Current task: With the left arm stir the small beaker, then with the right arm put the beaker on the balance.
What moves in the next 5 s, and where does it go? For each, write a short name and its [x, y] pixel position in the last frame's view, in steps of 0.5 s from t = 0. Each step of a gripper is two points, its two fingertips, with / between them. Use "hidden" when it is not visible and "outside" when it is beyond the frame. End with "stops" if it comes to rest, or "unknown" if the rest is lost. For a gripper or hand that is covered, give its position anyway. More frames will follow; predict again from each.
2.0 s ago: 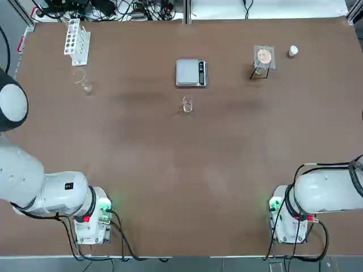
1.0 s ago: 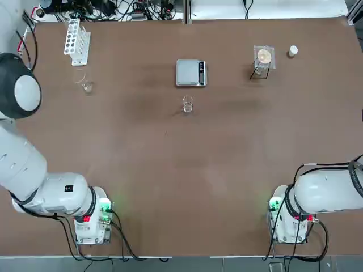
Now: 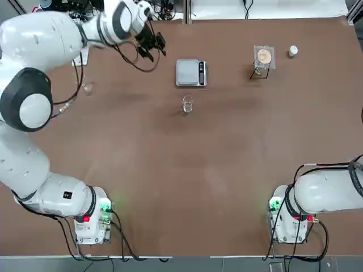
left gripper: [153, 61]/[166, 56] [163, 84]/[174, 78] [168, 96]/[177, 90] [171, 104]/[179, 99] [175, 106]/[182, 101] [178, 105]/[183, 101] [178, 104]/[183, 101] [180, 102]/[183, 100] [180, 101]/[182, 100] stops

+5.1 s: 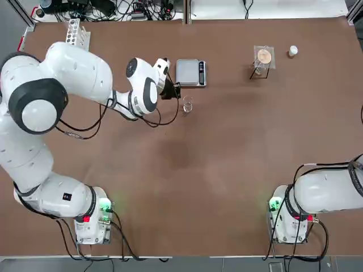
glass stirring rod: [184, 101] [184, 99] [184, 96] [184, 96] [184, 95] [182, 94] [177, 90] [169, 81] [177, 84] [184, 87] [187, 92]
left gripper: [179, 98]/[181, 97] [179, 95]/[181, 94] [179, 93]/[181, 92] [180, 92]/[182, 91] [181, 92]/[183, 91] [179, 91]/[181, 90] [174, 87]/[175, 85] [166, 77]/[168, 76] [175, 80]/[177, 79] [182, 83]/[185, 82] [186, 87]/[188, 87]

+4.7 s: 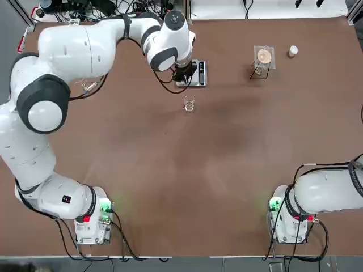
glass stirring rod: [186, 88] [188, 94] [188, 95] [189, 96] [190, 97] [190, 98] [189, 99] [189, 99] [190, 98] [189, 96] [189, 94]
left gripper: [184, 83]/[187, 83] [186, 90]/[189, 89] [186, 91]/[188, 90] [188, 92]/[190, 91] [189, 93]/[191, 93] [188, 94]/[190, 93] [187, 94]/[189, 94] [188, 94]/[190, 94] [188, 93]/[190, 93] [187, 91]/[189, 90] [187, 89]/[189, 89]

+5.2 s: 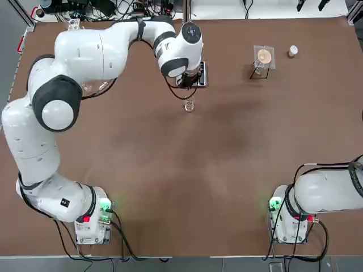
glass stirring rod: [189, 93] [182, 79] [158, 59] [118, 46] [78, 57] [64, 65] [70, 68] [75, 70] [78, 74] [80, 76] [80, 76]
left gripper: [187, 89]/[189, 88] [180, 75]/[182, 74] [155, 54]/[158, 53] [115, 42]/[117, 41] [73, 49]/[75, 48] [57, 56]/[59, 55] [62, 58]/[65, 56] [67, 61]/[69, 60] [68, 67]/[71, 65] [63, 63]/[70, 58] [47, 36]/[60, 32]
right gripper: [298, 11]/[320, 11] [298, 11]/[320, 11] [298, 12]/[319, 11] [297, 13]/[318, 11] [290, 15]/[309, 4] [275, 14]/[289, 0] [253, 15]/[260, 0] [235, 24]/[240, 5] [224, 47]/[227, 29] [216, 68]/[219, 48] [210, 86]/[213, 67]

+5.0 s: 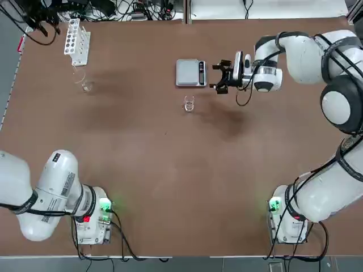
left gripper: [47, 36]/[60, 32] [47, 28]/[63, 25] [47, 21]/[66, 17] [55, 19]/[73, 15] [66, 17]/[82, 14] [76, 17]/[92, 13] [83, 17]/[99, 14] [85, 16]/[101, 14] [86, 17]/[102, 14] [91, 17]/[107, 14] [91, 16]/[107, 13]
right gripper: [210, 86]/[213, 67] [206, 97]/[209, 79] [201, 109]/[205, 92] [198, 116]/[201, 100] [194, 115]/[198, 99] [192, 117]/[195, 101] [190, 117]/[194, 101] [189, 115]/[193, 98] [188, 111]/[192, 95] [186, 109]/[190, 94] [186, 103]/[190, 91]

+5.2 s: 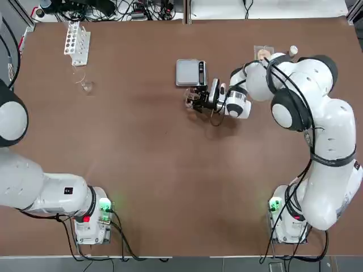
small glass beaker: [189, 98] [190, 81] [190, 70] stops
right gripper: [187, 101]/[190, 90] [188, 84]/[192, 73] [187, 74]/[191, 63] [187, 72]/[191, 61] [187, 73]/[192, 62] [187, 73]/[193, 60] [188, 74]/[195, 59] [191, 74]/[198, 60] [196, 67]/[203, 53] [201, 60]/[209, 46] [204, 56]/[213, 42]

